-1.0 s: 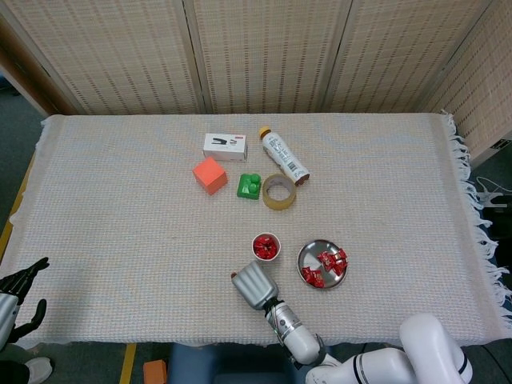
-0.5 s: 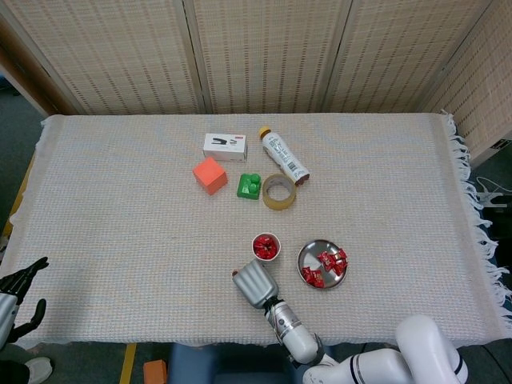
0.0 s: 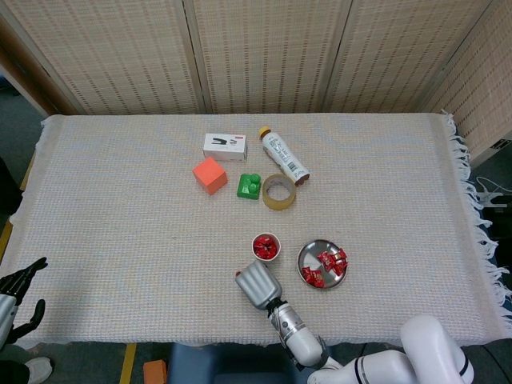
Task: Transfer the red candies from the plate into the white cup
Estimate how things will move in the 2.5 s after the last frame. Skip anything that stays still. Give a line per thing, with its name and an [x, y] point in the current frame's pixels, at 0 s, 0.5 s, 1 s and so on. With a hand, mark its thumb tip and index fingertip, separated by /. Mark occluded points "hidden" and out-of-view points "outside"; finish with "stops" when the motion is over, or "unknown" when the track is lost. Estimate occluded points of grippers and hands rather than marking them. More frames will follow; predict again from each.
right robot hand: [243, 282]/[238, 275] [248, 265]/[243, 258] [260, 245]/[255, 237] [266, 250]/[255, 228] [303, 268]/[288, 228] [354, 285]/[345, 243]

